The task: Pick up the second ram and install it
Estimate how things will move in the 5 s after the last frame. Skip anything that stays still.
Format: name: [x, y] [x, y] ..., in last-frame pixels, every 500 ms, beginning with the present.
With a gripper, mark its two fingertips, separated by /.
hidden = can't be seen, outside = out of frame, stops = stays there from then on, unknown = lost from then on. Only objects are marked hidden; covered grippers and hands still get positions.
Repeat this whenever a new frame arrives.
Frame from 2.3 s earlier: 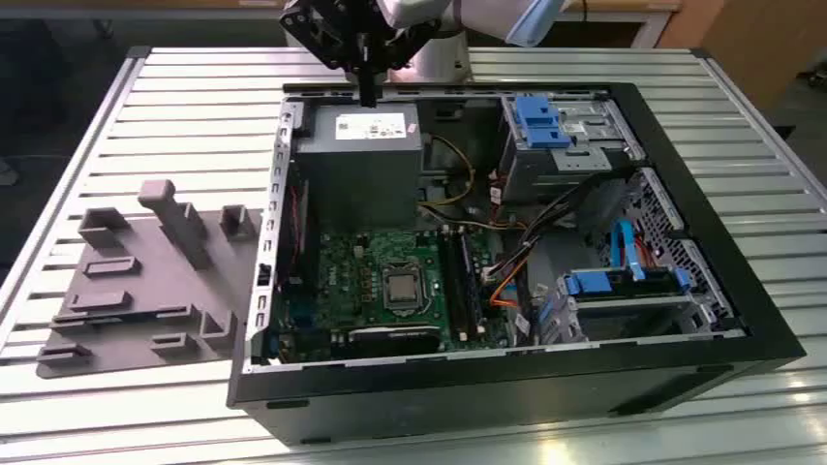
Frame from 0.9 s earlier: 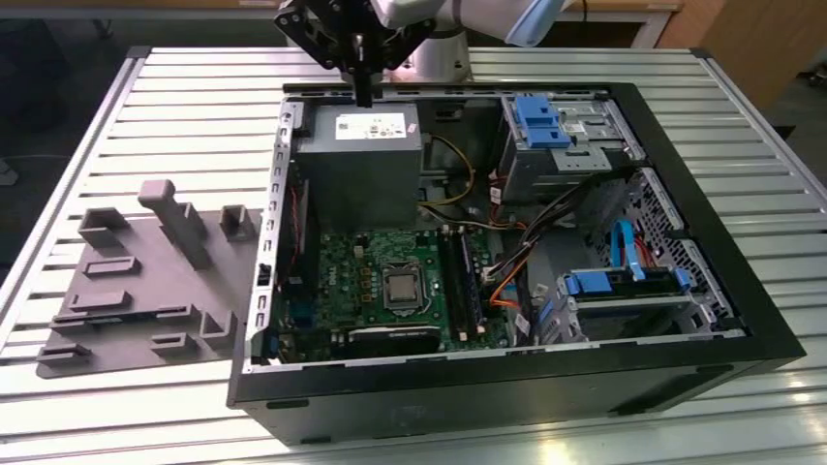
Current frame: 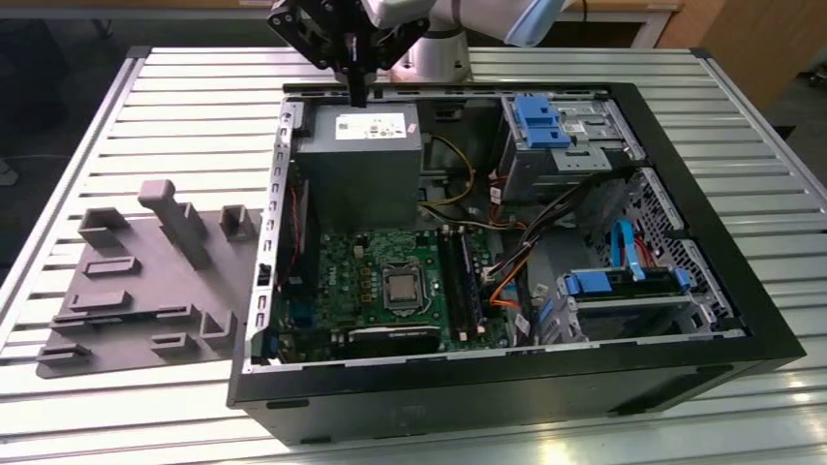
gripper: [360, 106]/[359, 106] [357, 106]/[356, 106] [354, 106]/[354, 106] [352, 106]/[351, 106] [347, 106]/[347, 106] [343, 106]/[343, 106] [341, 106]/[340, 106] [337, 107]/[337, 107] [335, 107]/[334, 107] stops

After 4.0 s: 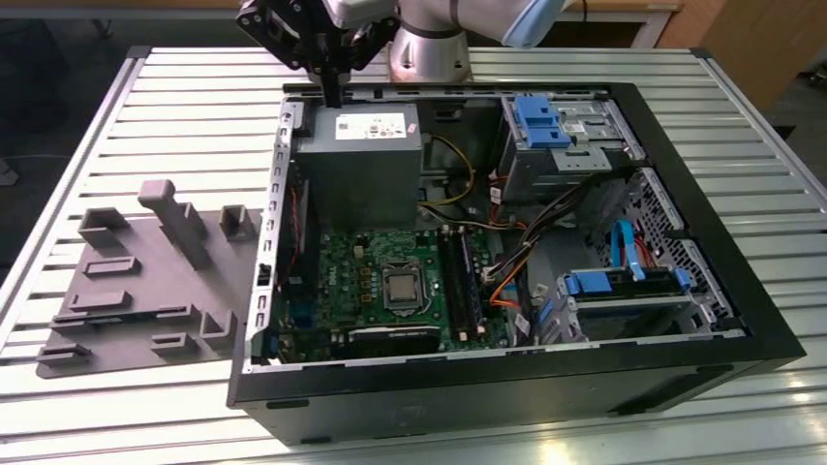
gripper: [335, 107]/[334, 107] [332, 107]/[331, 107] [329, 107]/[329, 107] [325, 107]/[324, 107] [322, 107]/[321, 107] [318, 107]/[317, 107] [315, 107]/[314, 107] [311, 107]/[311, 107] [307, 107]/[306, 107] [303, 108]/[302, 108] [299, 108]/[299, 108]

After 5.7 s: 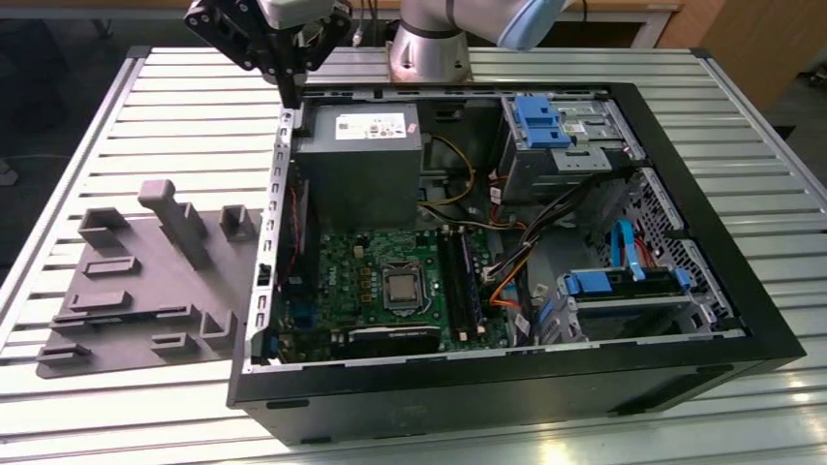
gripper: [294, 108]/[293, 108] [290, 108]/[290, 108] [286, 108]/[286, 108] [282, 108]/[282, 108] [278, 108]/[278, 108] [275, 108]/[274, 108] [271, 108]/[270, 108] [267, 109]/[267, 109] [263, 109]/[263, 109] [259, 109]/[259, 109] [256, 109]/[255, 109]

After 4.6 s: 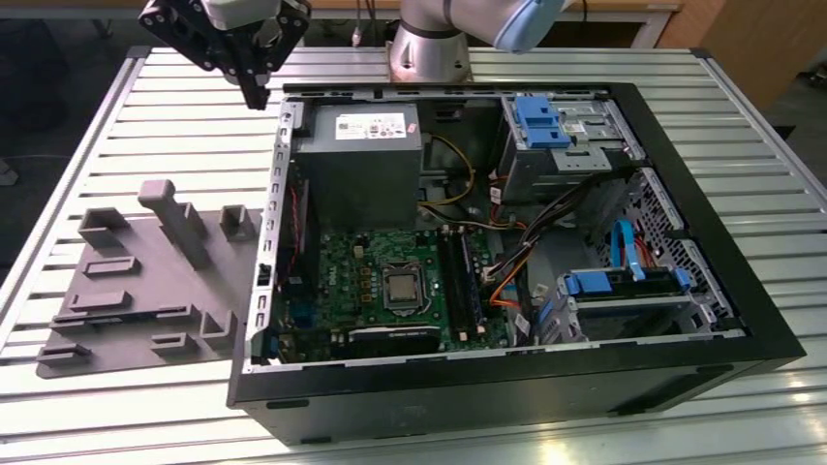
gripper: [259, 109]/[258, 109] [255, 109]/[254, 109] [251, 109]/[250, 109] [247, 109]/[246, 109] [243, 109]/[243, 109] [239, 109]/[239, 109] [236, 109]/[235, 109] [232, 110]/[231, 110] [228, 110]/[227, 110] [224, 110]/[224, 110] [221, 110]/[220, 110]

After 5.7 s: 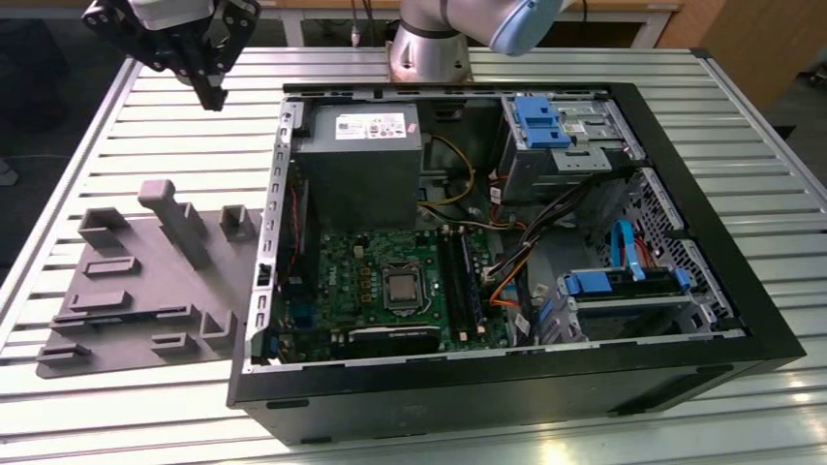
gripper: [215, 110]/[215, 110] [212, 110]/[212, 110] [209, 110]/[209, 110] [207, 110]/[206, 110] [203, 110]/[203, 110] [201, 110]/[200, 110] [198, 110]/[197, 110] [195, 111]/[195, 111] [192, 111]/[192, 111] stops

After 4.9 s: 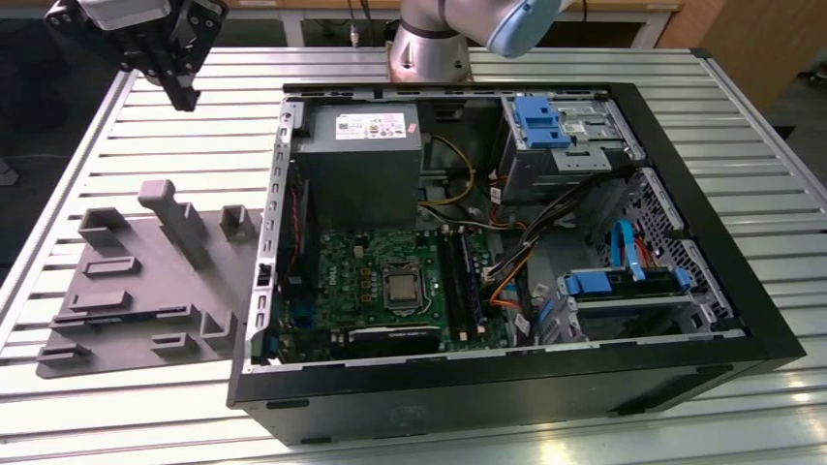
gripper: [188, 111]/[187, 111] [185, 111]/[185, 111] [182, 111]/[182, 111] [179, 111]/[178, 111] [176, 111]/[176, 111] [173, 111]/[172, 111] [168, 111]/[167, 111] [163, 111]/[162, 111] [158, 112]/[157, 112] [154, 112]/[153, 112] [149, 112]/[148, 112]

